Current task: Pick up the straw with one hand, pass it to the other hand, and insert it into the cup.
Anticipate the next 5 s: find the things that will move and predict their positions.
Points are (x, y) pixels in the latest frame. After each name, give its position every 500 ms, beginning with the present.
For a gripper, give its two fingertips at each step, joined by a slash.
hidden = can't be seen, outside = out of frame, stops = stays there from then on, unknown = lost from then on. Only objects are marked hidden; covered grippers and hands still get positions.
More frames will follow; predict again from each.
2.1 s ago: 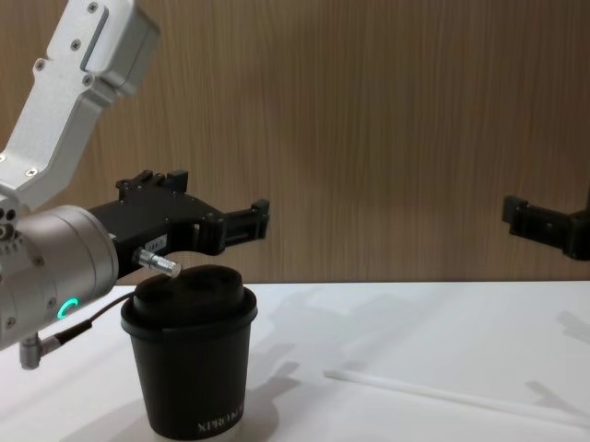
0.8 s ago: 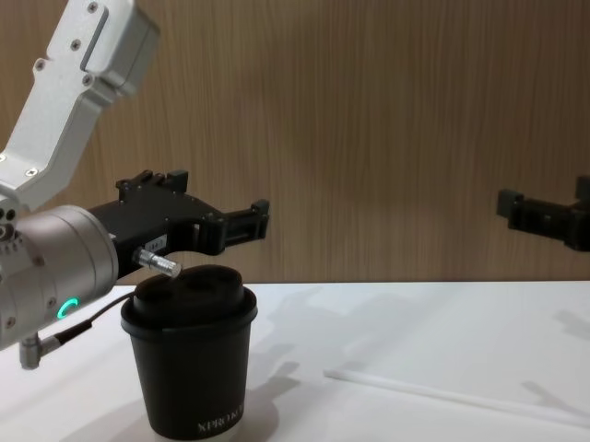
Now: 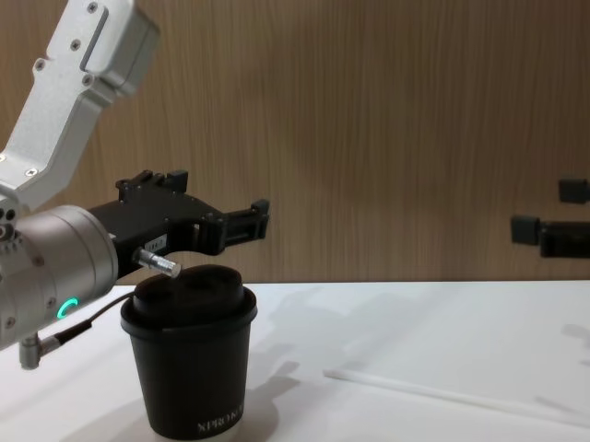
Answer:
right gripper: (517, 229)/(565, 191) (541, 282)/(574, 235) (549, 327)/(572, 273) (555, 356)/(570, 300) (560, 381)/(570, 323) (555, 403)/(564, 343) (549, 419)/(558, 357) (548, 427)/(556, 365) (550, 428)/(558, 369) (552, 429)/(559, 375) (556, 429)/(561, 385)

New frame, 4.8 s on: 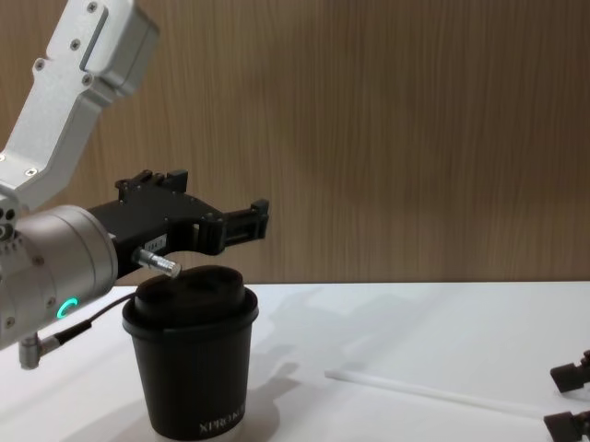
white straw: (459, 397) (459, 397) (459, 397) (459, 397) (457, 395) (454, 391) (454, 350) (454, 252) (454, 155) (460, 97) (486, 51)
right gripper: (553, 429)/(560, 379) (560, 430)/(563, 392) (564, 428)/(567, 397) (565, 425)/(568, 403) (562, 419)/(565, 404) (557, 412)/(561, 403) (550, 370)/(553, 364) (537, 283)/(540, 277) (524, 195)/(526, 191) (521, 148)/(525, 144) (541, 107)/(545, 103)

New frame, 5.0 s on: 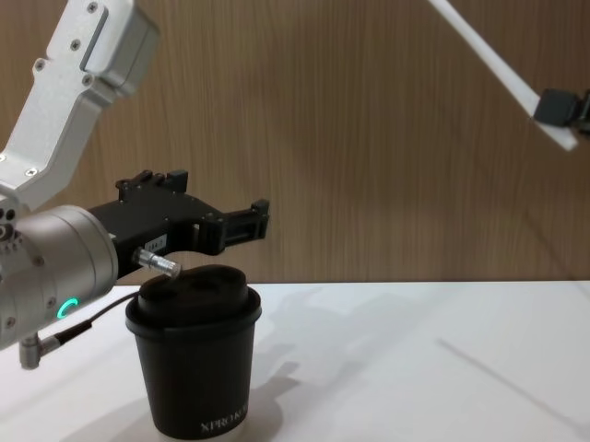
white straw: (486, 51) (511, 42) (469, 54) (433, 62) (407, 62) (388, 60) stops
left gripper: (182, 179)/(262, 208) (182, 179)/(262, 208) (182, 179)/(262, 208) (182, 178)/(262, 207) (182, 176)/(263, 205) (184, 159)/(266, 186) (183, 112)/(266, 134) (178, 82)/(262, 105) (182, 88)/(261, 113) (196, 96)/(270, 113) (205, 89)/(275, 90)
right gripper: (541, 107)/(545, 103) (570, 100)/(574, 96) (526, 108)/(530, 105) (487, 111)/(491, 108) (456, 107)/(459, 104) (435, 104)/(438, 102) stops

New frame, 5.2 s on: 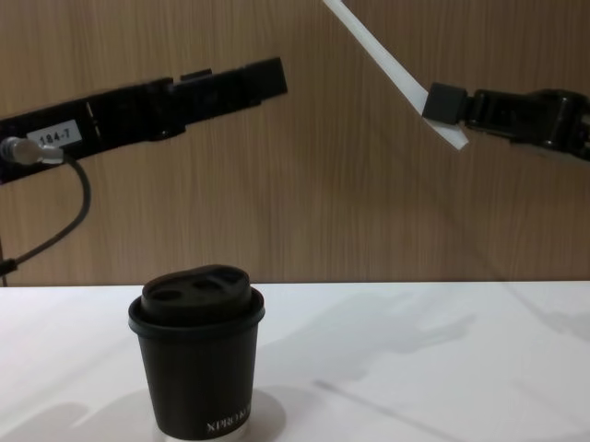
white straw: (384, 60) (384, 60) (384, 60) (384, 60) (384, 60) (384, 60) (384, 58) (377, 59) (367, 61) (321, 87) (313, 85)
left gripper: (206, 83)/(276, 76) (230, 44)/(292, 25) (261, 9)/(317, 0) (282, 0)/(334, 0) (299, 0)/(341, 0) (308, 0)/(339, 0) (314, 0)/(328, 0) (306, 0)/(316, 0) (295, 0)/(302, 0) (284, 6)/(291, 0) (278, 2)/(286, 0)
right gripper: (431, 104)/(435, 101) (431, 104)/(435, 101) (431, 104)/(435, 101) (431, 104)/(435, 101) (431, 104)/(435, 101) (431, 104)/(435, 101) (431, 104)/(435, 101) (431, 103)/(435, 101) (431, 102)/(435, 100) (423, 99)/(430, 104) (413, 93)/(430, 106)

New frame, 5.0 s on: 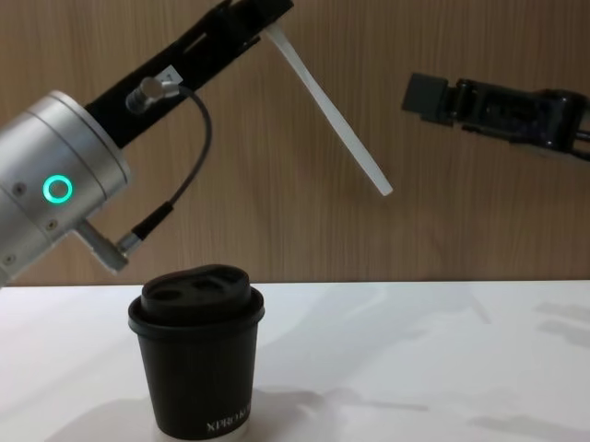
white straw: (313, 85) (289, 70) (257, 64) (212, 72) (170, 94) (134, 120) (123, 133) (126, 138) (128, 144) (135, 149) (149, 155)
left gripper: (278, 2)/(286, 0) (263, 1)/(270, 0) (237, 0)/(245, 0) (197, 0)/(204, 0) (159, 0)/(166, 0) (129, 11)/(136, 8) (122, 29)/(130, 26) (127, 48)/(133, 47) (131, 67)/(137, 68) (138, 78)/(145, 79) (154, 98)/(161, 100)

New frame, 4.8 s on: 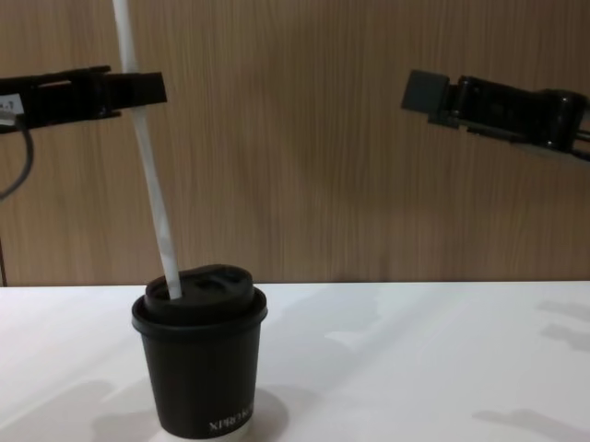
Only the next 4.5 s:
white straw: (146, 152) (153, 158) (153, 193) (154, 228) (154, 262) stops
left gripper: (149, 87)/(157, 88) (161, 115)/(169, 117) (160, 129)/(174, 131) (158, 143)/(179, 145) (157, 157)/(184, 158) (127, 163)/(176, 175) (96, 168)/(168, 191) (120, 165)/(191, 186) (157, 159)/(222, 176) (194, 154)/(253, 166)

